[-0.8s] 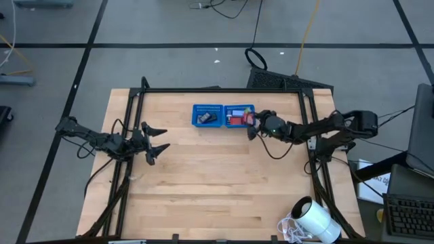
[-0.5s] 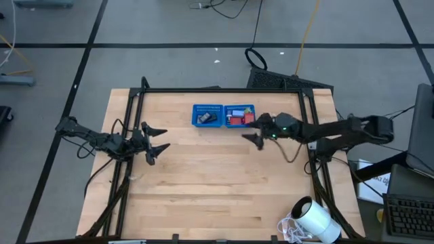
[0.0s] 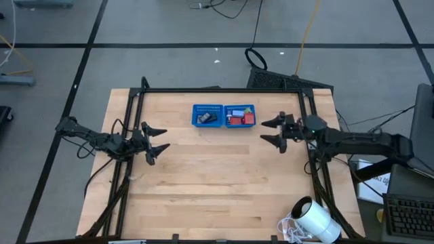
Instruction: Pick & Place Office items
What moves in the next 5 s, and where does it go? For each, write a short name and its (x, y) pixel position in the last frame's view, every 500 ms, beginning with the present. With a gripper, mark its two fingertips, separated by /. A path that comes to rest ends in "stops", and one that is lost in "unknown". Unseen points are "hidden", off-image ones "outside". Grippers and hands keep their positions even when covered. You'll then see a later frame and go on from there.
robot's right gripper: (260, 134)/(260, 123) (270, 134)/(270, 122) (272, 151)/(269, 138) (269, 144)/(271, 131) (271, 148)/(273, 134) (271, 154)/(271, 139) stops

